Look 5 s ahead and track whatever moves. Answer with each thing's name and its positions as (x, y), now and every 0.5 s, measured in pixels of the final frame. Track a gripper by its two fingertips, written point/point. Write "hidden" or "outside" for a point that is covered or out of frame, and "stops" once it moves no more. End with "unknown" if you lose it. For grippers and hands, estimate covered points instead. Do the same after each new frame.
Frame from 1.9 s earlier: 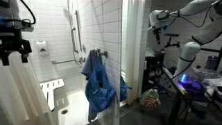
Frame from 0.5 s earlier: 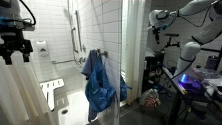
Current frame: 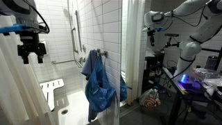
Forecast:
gripper: (41, 64)/(28, 65) (55, 63)/(44, 63) (68, 66)/(59, 66) (77, 67)/(69, 68) (81, 64)/(75, 63) (86, 63)/(80, 63) (89, 65)/(84, 65) (91, 64)/(86, 64) (90, 61)/(85, 61) stops

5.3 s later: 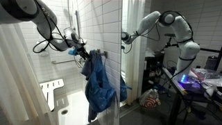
blue-grey shirt: (92, 79) (92, 79) (91, 79) (90, 79) (88, 81) (83, 87) (77, 88) (72, 83) (75, 77) (83, 72) (90, 67)
gripper: (90, 61)/(86, 60) (91, 62)/(87, 60) (91, 62)/(89, 62) (89, 62)/(89, 62) (84, 63)/(84, 63) (80, 66)/(79, 66) (72, 63)/(71, 63) (67, 55)/(66, 55) (71, 43)/(70, 43) (77, 34)/(76, 33) (89, 29)/(89, 29)

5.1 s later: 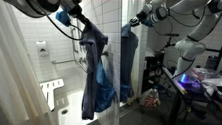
blue-grey shirt: (92, 66) (98, 64) (101, 62) (105, 61) (107, 59) (107, 56) (108, 54) (109, 52) (110, 43) (112, 36) (112, 39)
gripper: (92, 29)/(91, 29) (100, 23)/(99, 23) (102, 21)/(102, 21) (108, 18)/(107, 18) (108, 12)/(108, 12) (109, 9)/(109, 9) (114, 5)/(114, 4) (114, 4)/(114, 4) outside outside outside

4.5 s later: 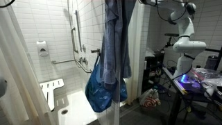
blue-grey shirt: (112, 36) (112, 39) (111, 43) (109, 48) (107, 53) (105, 59) (104, 67) (104, 69) (105, 61) (108, 48) (110, 44)
gripper: outside outside outside outside outside (105, 11)/(104, 11) (104, 23)/(104, 23) (104, 24)/(104, 24) (105, 16)/(105, 15) outside outside

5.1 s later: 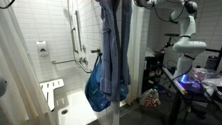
blue-grey shirt: (110, 44) (108, 51) (105, 57) (104, 67) (103, 70) (103, 70) (104, 69) (104, 69) (104, 69) (104, 68) (104, 63)
gripper: outside outside (105, 8)/(105, 7) (102, 24)/(102, 24) (102, 26)/(102, 26) (102, 26)/(101, 25) (100, 24)/(100, 24) (98, 23)/(98, 23) (104, 23)/(104, 22) (107, 22)/(107, 22) (105, 16)/(105, 15)

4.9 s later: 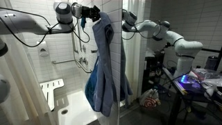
blue-grey shirt: (104, 64) (102, 57) (101, 55) (100, 54) (100, 57) (101, 61) (101, 63) (101, 63) (101, 61) (102, 59) (104, 59)
gripper: (106, 17)/(106, 17) (102, 9)/(102, 8) (100, 2)/(100, 1) (97, 1)/(97, 1) (97, 7)/(97, 6) (99, 12)/(98, 12) (97, 16)/(97, 15) (97, 15)/(96, 15) (97, 11)/(97, 11) (99, 8)/(98, 8) (103, 9)/(103, 9)

